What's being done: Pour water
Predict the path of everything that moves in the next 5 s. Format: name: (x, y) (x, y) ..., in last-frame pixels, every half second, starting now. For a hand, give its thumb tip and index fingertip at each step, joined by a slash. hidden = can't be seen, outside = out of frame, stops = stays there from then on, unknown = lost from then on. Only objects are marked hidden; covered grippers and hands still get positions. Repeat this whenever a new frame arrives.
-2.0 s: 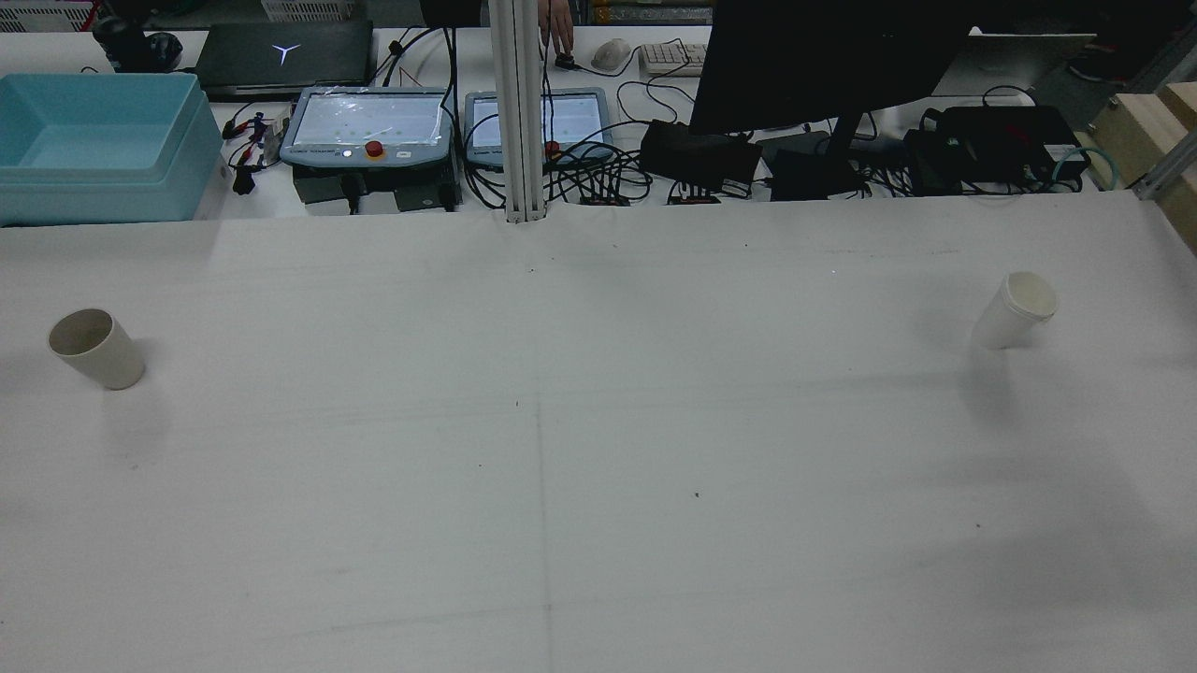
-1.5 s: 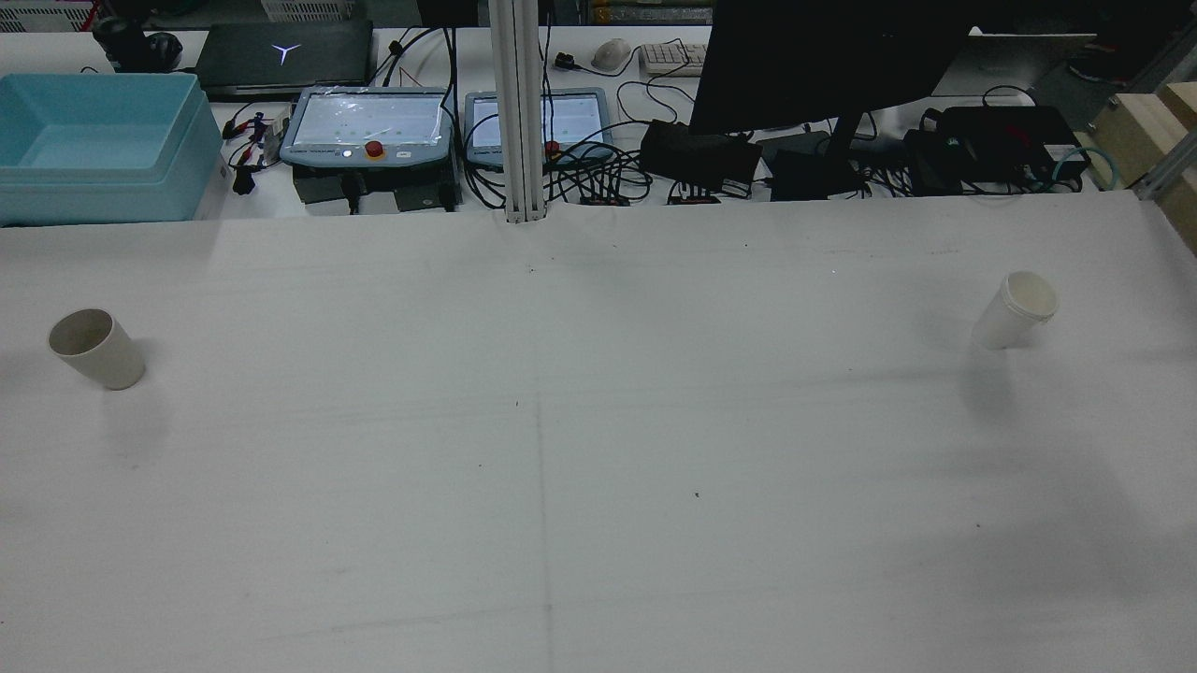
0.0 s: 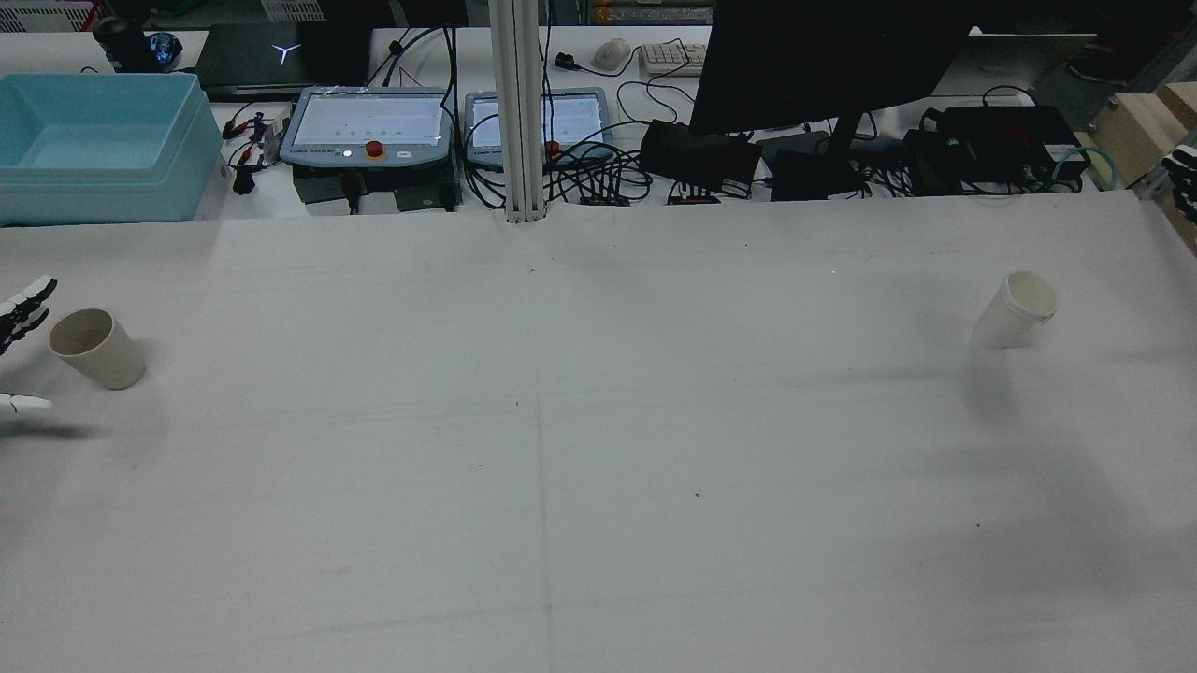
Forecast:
beige cup: (97, 350) (97, 350) (100, 350) (103, 348) (107, 345) (112, 342) (115, 340) (111, 340) (104, 337) (112, 284) (100, 235)
left robot hand: (51, 404)/(56, 280) (89, 422)/(93, 290) (111, 428)/(115, 295) (120, 421)/(122, 290) (128, 412)/(128, 283) (142, 393)/(138, 276) (152, 378)/(143, 273) (152, 371)/(141, 272) (149, 357)/(139, 266) (159, 301)/(153, 215) (149, 252)/(147, 165)
right robot hand: (1195, 221)/(1167, 157) (1195, 223)/(1168, 157) (1195, 224)/(1169, 160) (1195, 224)/(1169, 161) (1195, 224)/(1169, 161) (1195, 224)/(1171, 160) (1195, 225)/(1174, 160) (1195, 227)/(1176, 161) (1195, 230)/(1178, 161) outside (1153, 300)/(1146, 219)

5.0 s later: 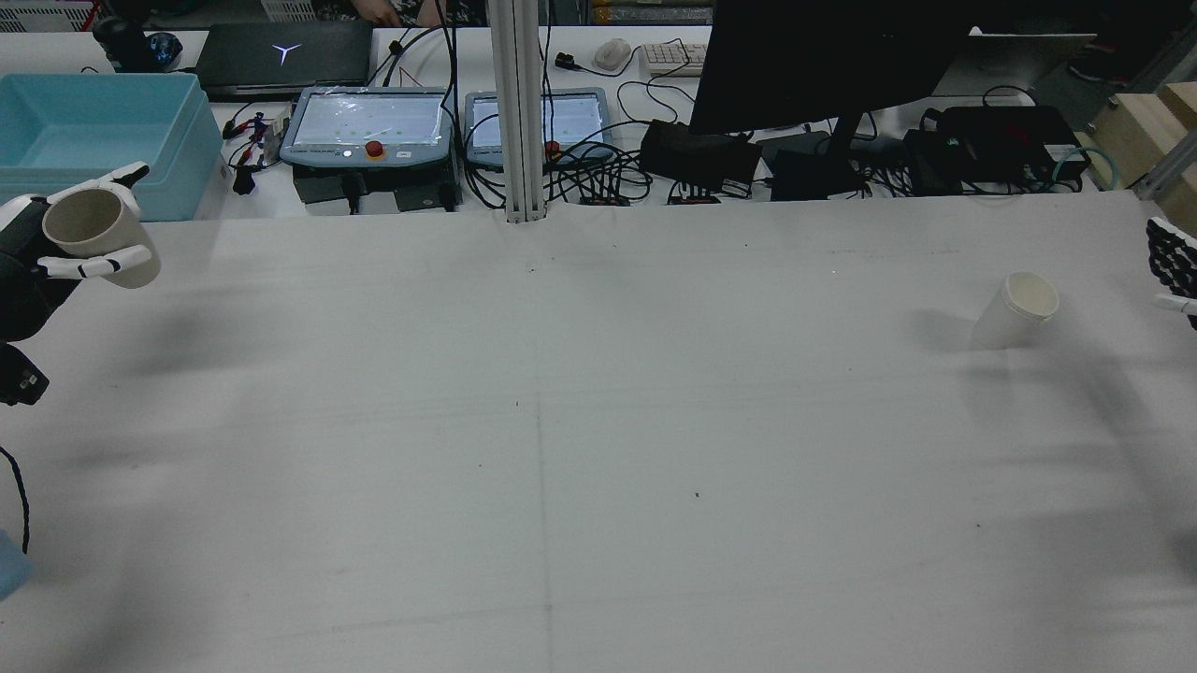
beige cup: (101, 236) (66, 206) (39, 188) (22, 179) (18, 181) (21, 185) (50, 196) (138, 228) (256, 274) (387, 313) (504, 340)
white paper cup: (1016, 310) (1014, 310) (1011, 308) (1010, 307) (1018, 286) (1033, 251) (1033, 194) (1001, 100) (954, 46) (874, 46) (751, 126)
left robot hand: (150, 252)/(148, 166) (118, 221)/(110, 130) (90, 203)/(79, 110) (71, 194)/(58, 100) (66, 197)/(54, 102) (68, 201)/(56, 106) (98, 213)/(88, 119) (187, 247)/(183, 155) (297, 302)/(298, 209) (422, 349)/(424, 257) (534, 377)/(534, 288)
right robot hand: (1156, 299)/(1148, 219) (1052, 316)/(1046, 234) (1029, 340)/(1030, 249) (1004, 344)/(1001, 252) (997, 320)/(994, 243) (1004, 284)/(1005, 227) (994, 230)/(1001, 185) (954, 144)/(971, 94) (911, 95)/(936, 35) (839, 95)/(866, 24) (733, 174)/(751, 72)

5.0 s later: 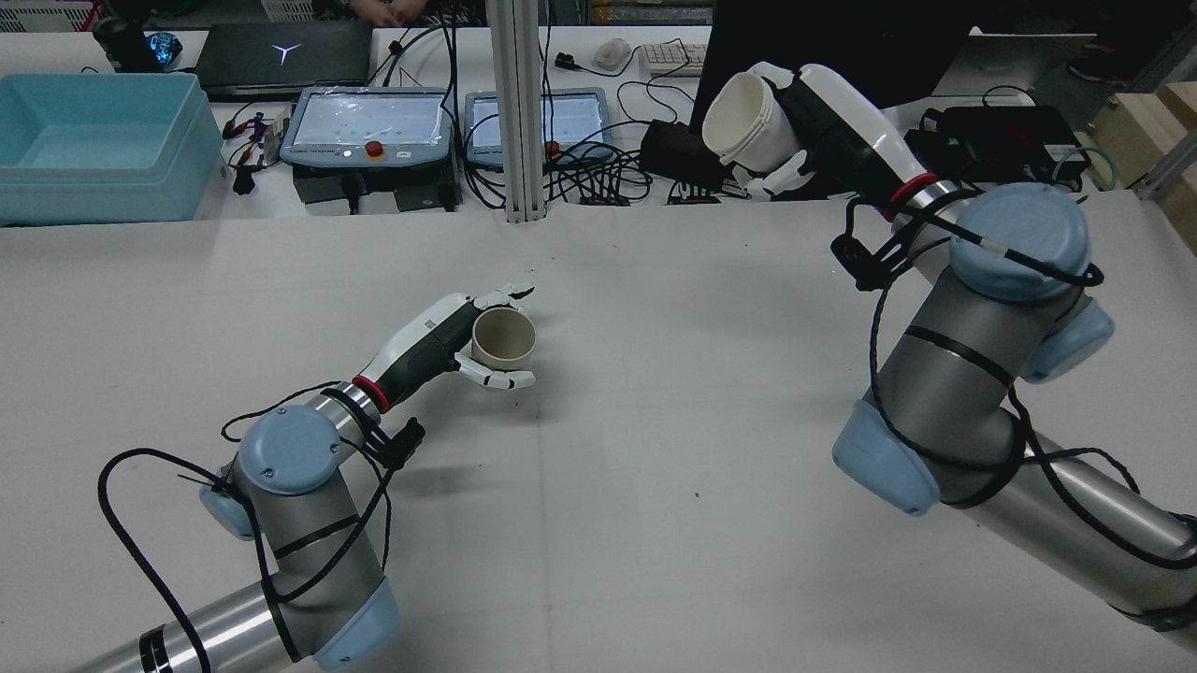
beige cup: (503, 340) (523, 332) (535, 326) (469, 283) (380, 262) (286, 280) (197, 309) (124, 336) (127, 345) (165, 339) (208, 331)
white paper cup: (754, 123) (671, 211) (621, 256) (837, 177) (1044, 111) (1129, 134) (1166, 192) (1195, 239) stops
left robot hand: (533, 378)/(533, 288) (553, 368)/(553, 280) (563, 359)/(563, 271) (502, 313)/(502, 225) (418, 286)/(418, 201) (326, 303)/(324, 217) (237, 332)/(233, 244) (163, 358)/(158, 269) (154, 377)/(152, 279) (145, 393)/(149, 280) (110, 385)/(117, 264)
right robot hand: (735, 172)/(754, 69) (666, 254)/(668, 157) (624, 298)/(621, 204) (805, 220)/(834, 130) (987, 155)/(1041, 67) (1081, 173)/(1120, 98) (1138, 223)/(1147, 167) (1182, 263)/(1167, 222) (1176, 259)/(1162, 222) (1174, 260)/(1162, 223) (1165, 268)/(1155, 231)

